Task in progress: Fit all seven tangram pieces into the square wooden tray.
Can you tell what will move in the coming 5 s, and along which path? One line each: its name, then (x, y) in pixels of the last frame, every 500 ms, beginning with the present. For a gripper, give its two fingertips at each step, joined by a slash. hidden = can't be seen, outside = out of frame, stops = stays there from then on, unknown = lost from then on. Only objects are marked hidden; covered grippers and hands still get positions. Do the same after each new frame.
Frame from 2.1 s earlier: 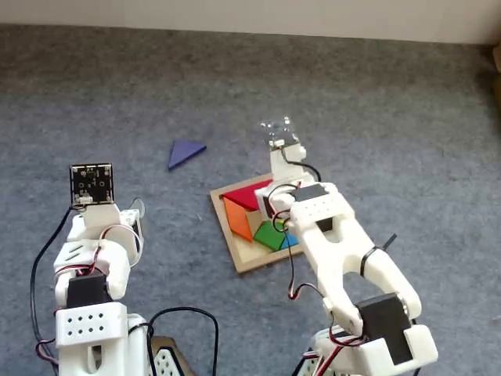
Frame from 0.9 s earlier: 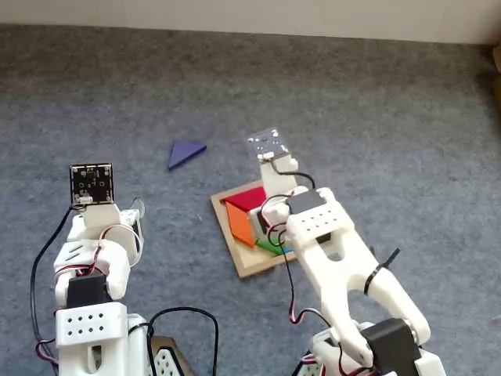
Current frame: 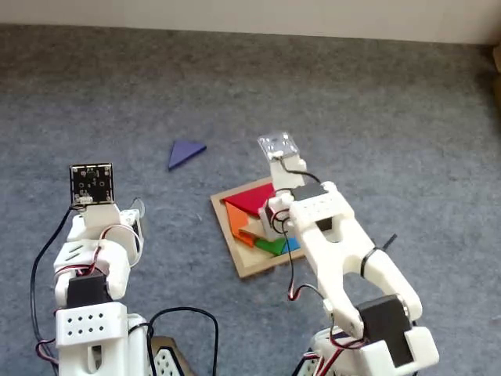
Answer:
small tan triangle tangram piece: (258, 230) hidden hidden hidden hidden (267, 219) (268, 219) (268, 219) (266, 219) (262, 221) (259, 222)
right gripper: (272, 228)/(279, 225) (261, 231)/(268, 228) (250, 234)/(257, 230) (255, 230)/(262, 227) (261, 225)/(268, 222) (264, 216)/(271, 214) (290, 203)/(297, 202) (291, 212)/(298, 211) (283, 221)/(290, 219) (273, 225)/(280, 223) (271, 229)/(278, 226)

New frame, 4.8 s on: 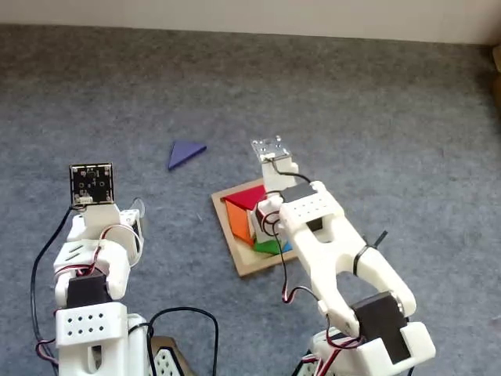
left gripper: (108, 201)/(139, 198) (108, 201)/(139, 198) (108, 201)/(139, 198) (109, 198)/(146, 198) (111, 194)/(159, 198) (121, 186)/(177, 197) (140, 169)/(185, 192) (162, 153)/(199, 180) (174, 144)/(202, 171) (181, 146)/(201, 170) (185, 145)/(203, 170)
right gripper: (268, 228)/(275, 225) (277, 230)/(284, 227) (285, 231)/(292, 229) (306, 229)/(313, 228) (333, 224)/(340, 224) (369, 241)/(377, 243) (374, 255)/(381, 256) (378, 261)/(385, 263) stops

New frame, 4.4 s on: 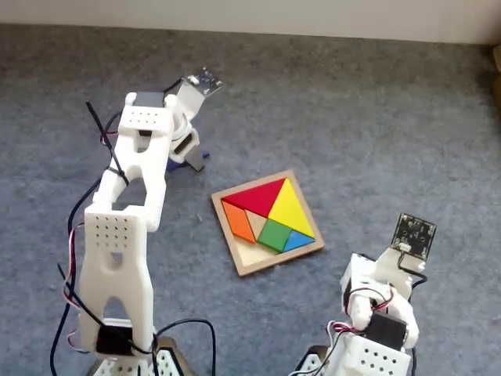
purple triangle tangram piece: (184, 157) (188, 156) (193, 155) (197, 154) (198, 155) (200, 155) (203, 156) (204, 159) stops
left gripper: (180, 146)/(201, 170) (184, 145)/(203, 170) (188, 145)/(204, 170) (192, 144)/(205, 170) (195, 144)/(206, 171) (199, 144)/(208, 171) (204, 145)/(209, 171) (205, 147)/(213, 176) (200, 149)/(213, 179) (199, 151)/(211, 178) (201, 153)/(211, 176)

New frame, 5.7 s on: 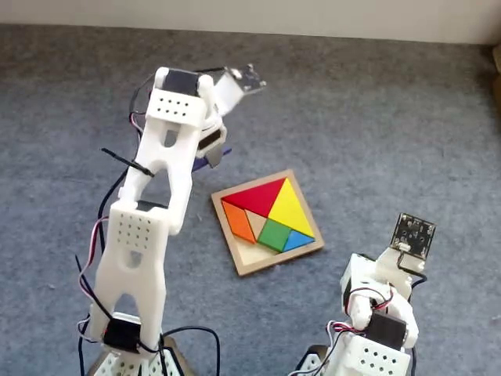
purple triangle tangram piece: (207, 157) (216, 182) (226, 216) (242, 234) (263, 238) (265, 240) (266, 240) (264, 241) (261, 244) (254, 246) (252, 250)
left gripper: (205, 150)/(215, 167) (218, 178)/(230, 193) (228, 211)/(241, 222) (240, 229)/(256, 234) (252, 234)/(270, 228) (250, 232)/(298, 207) (251, 223)/(331, 181) (254, 215)/(352, 162) (253, 222)/(345, 169) (246, 230)/(339, 176) (251, 232)/(342, 185)

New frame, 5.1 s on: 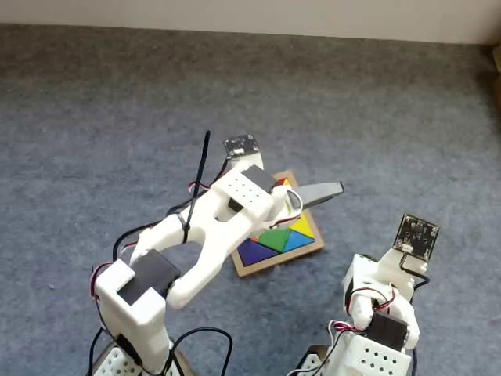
left gripper: (252, 233)/(343, 187) (252, 228)/(349, 190) (224, 225)/(333, 206) (176, 230)/(293, 227) (140, 227)/(249, 233) (134, 226)/(231, 247) (132, 208)/(231, 254) (132, 211)/(230, 250) (116, 206)/(173, 197) (111, 199)/(122, 197) (110, 222)/(120, 222)
right gripper: (384, 262)/(391, 264) (384, 262)/(391, 264) (384, 262)/(391, 264) (384, 262)/(391, 264) (384, 262)/(391, 264) (384, 262)/(391, 264) (384, 262)/(391, 264) (384, 262)/(391, 264) (384, 262)/(391, 264) (378, 261)/(386, 263) (350, 256)/(357, 256)

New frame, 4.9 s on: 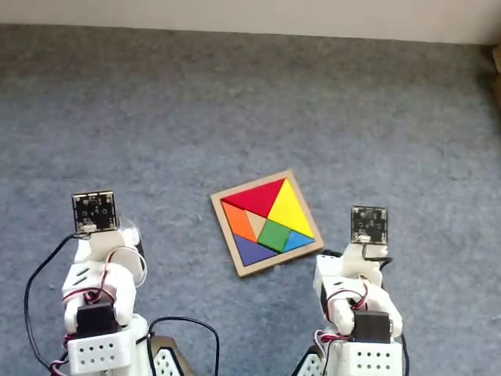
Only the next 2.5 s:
left gripper: (109, 217)/(120, 216) (114, 244)/(123, 244) stops

